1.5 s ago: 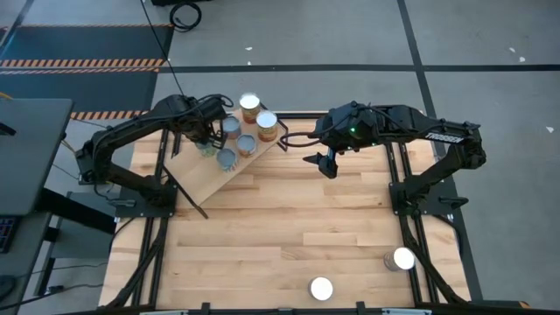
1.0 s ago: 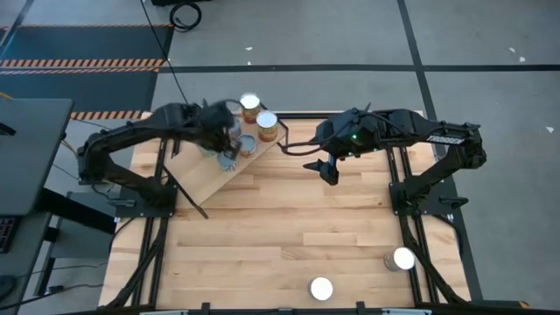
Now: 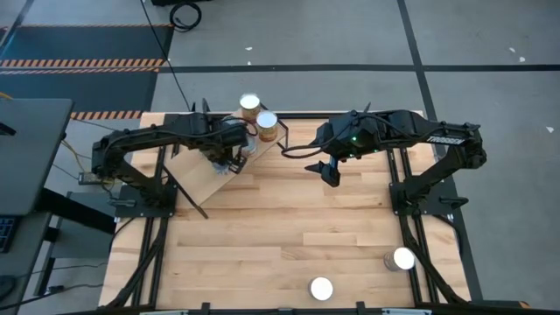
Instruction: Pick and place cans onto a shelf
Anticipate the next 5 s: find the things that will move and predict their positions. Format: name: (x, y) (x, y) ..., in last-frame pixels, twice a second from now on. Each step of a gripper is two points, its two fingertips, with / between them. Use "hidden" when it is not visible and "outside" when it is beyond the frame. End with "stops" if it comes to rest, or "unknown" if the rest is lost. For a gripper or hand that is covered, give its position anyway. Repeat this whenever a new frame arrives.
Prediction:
tall can with pale label: (320, 288) (320, 288) (320, 288) (320, 288) (320, 288) (320, 288) (294, 274) (288, 270) (283, 266) stops
robot's left gripper: (224, 158)/(225, 158) (227, 157)/(227, 157) (226, 158)/(227, 158) (224, 158)/(224, 158) (240, 181)/(240, 181) (251, 236)/(253, 243) (257, 250)/(260, 270) (268, 255)/(271, 276) (262, 253)/(262, 268) (271, 251)/(270, 275) (284, 250)/(282, 275)
robot's right gripper: (305, 168)/(309, 147) (305, 168)/(309, 147) (305, 169)/(309, 148) (307, 179)/(308, 155) (333, 247)/(321, 225) (338, 290)/(326, 269) (306, 280)/(297, 258) (307, 253)/(303, 230) (313, 262)/(310, 238) stops

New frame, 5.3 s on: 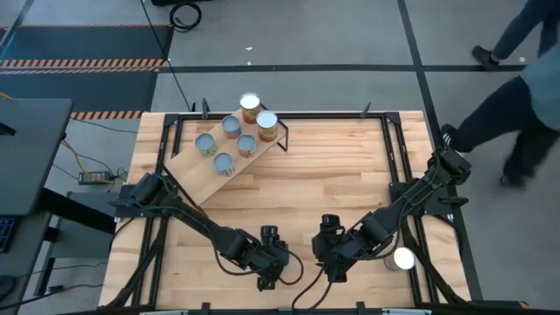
tall can with pale label: (279, 263) (255, 230) (214, 184) (184, 160) stops
robot's left gripper: (283, 247)/(282, 268) (267, 227)/(268, 249) (200, 164)/(208, 184) (175, 151)/(187, 166) (172, 147)/(185, 162) (173, 145)/(187, 161) (173, 143)/(187, 158) (168, 149)/(180, 158) (176, 155)/(177, 156) (178, 153)/(178, 154) (177, 151)/(179, 152)
robot's right gripper: (316, 265)/(315, 241) (316, 223)/(316, 199) (313, 190)/(317, 167) (317, 192)/(321, 169) (314, 187)/(319, 164) (312, 193)/(317, 170) stops

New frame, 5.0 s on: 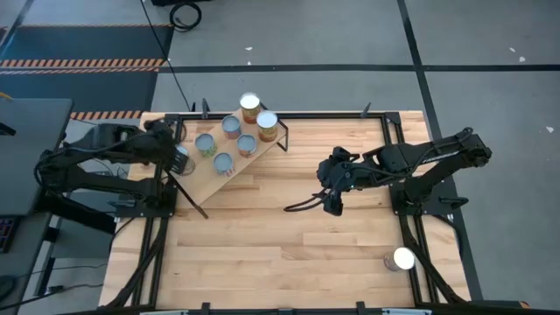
tall can with pale label: (399, 259) (399, 259) (399, 259) (399, 259) (386, 252) (365, 240) (344, 228) (321, 226) (298, 227) (292, 228) (285, 235)
robot's left gripper: (177, 151)/(179, 152) (186, 143)/(187, 144) (227, 192)/(227, 194) (232, 224)/(232, 226) (237, 231)/(237, 233) (238, 230)/(238, 232) (241, 214)/(241, 217) (230, 188)/(230, 190) (217, 188)/(217, 191) (220, 200)/(220, 203) (225, 235)/(225, 237)
robot's right gripper: (313, 195)/(317, 173) (330, 234)/(325, 209) (391, 272)/(386, 247) (402, 274)/(405, 250) (399, 272)/(401, 247) (405, 272)/(407, 250) (360, 254)/(367, 237) (306, 219)/(320, 210) (288, 240)/(303, 225) (314, 241)/(314, 218) (304, 243)/(298, 225)

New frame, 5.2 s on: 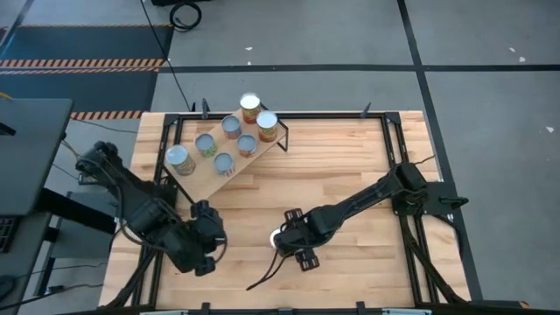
tall can with pale label: (280, 239) (277, 242) (277, 242) (280, 242) (256, 225) (232, 209) (210, 190) (198, 177) stops
robot's left gripper: (226, 236)/(226, 240) (250, 232)/(252, 253) (270, 233)/(269, 254) (288, 237)/(287, 259) (294, 234)/(293, 254) (264, 220)/(260, 242) (206, 176)/(204, 198) (205, 166)/(203, 187) (207, 169)/(204, 190) (204, 168)/(201, 191) (203, 166)/(200, 189)
robot's right gripper: (297, 253)/(292, 235) (327, 242)/(325, 223) (331, 231)/(333, 212) (330, 230)/(332, 211) (330, 230)/(332, 211) (330, 230)/(332, 211) (326, 223)/(329, 205) (305, 205)/(310, 187) (295, 194)/(300, 176) (290, 184)/(295, 167) (290, 184)/(295, 167)

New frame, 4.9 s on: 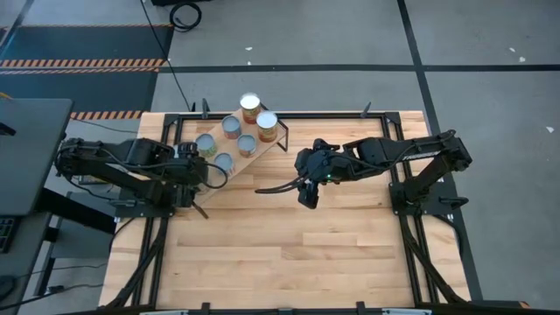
robot's left gripper: (202, 166)/(200, 189) (203, 167)/(201, 189) (203, 164)/(201, 187) (204, 164)/(203, 188) (212, 152)/(215, 177) (210, 138)/(213, 150) (169, 119)/(171, 123) (194, 143)/(195, 148) (177, 188)/(171, 195) (152, 213)/(144, 217) (144, 241)/(137, 244)
robot's right gripper: (290, 184)/(295, 167) (288, 184)/(294, 167) (288, 184)/(294, 167) (288, 186)/(294, 169) (287, 179)/(290, 160) (318, 154)/(317, 145) (363, 153)/(363, 153) (358, 152)/(358, 151) (380, 149)/(380, 147) (370, 159)/(369, 158) (366, 168)/(366, 167)

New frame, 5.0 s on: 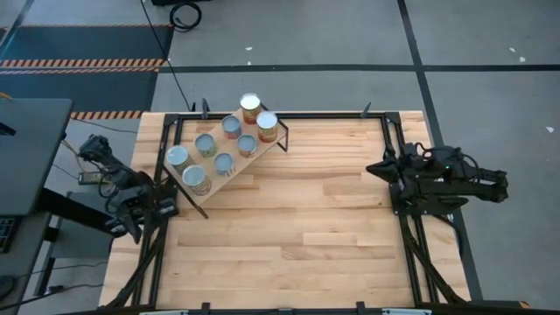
robot's left gripper: (144, 241)/(137, 244) (193, 230)/(188, 236) (189, 238)/(184, 243) (190, 242)/(184, 247) (181, 249)/(175, 253) stops
robot's right gripper: (366, 168)/(366, 167) (366, 154)/(366, 153) (356, 163)/(356, 161) (351, 167)/(351, 166) stops

